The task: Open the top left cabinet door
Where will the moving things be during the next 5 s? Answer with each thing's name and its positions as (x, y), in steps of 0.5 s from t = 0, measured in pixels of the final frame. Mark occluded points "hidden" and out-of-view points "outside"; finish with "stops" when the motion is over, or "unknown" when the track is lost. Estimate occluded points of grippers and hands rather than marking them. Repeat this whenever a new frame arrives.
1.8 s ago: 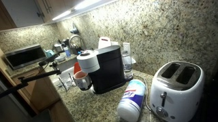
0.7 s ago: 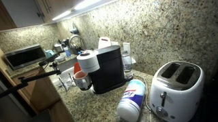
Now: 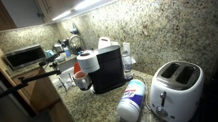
wooden cabinet door: (71, 3) (71, 3) (71, 3) (71, 3) (71, 3) (70, 3) (70, 3) (69, 3) (68, 3) (65, 3) (61, 3)

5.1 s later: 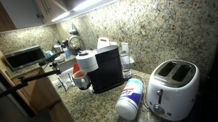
wooden cabinet door: (61, 3) (57, 3) (51, 3) (46, 3) (36, 4) (34, 5) stops

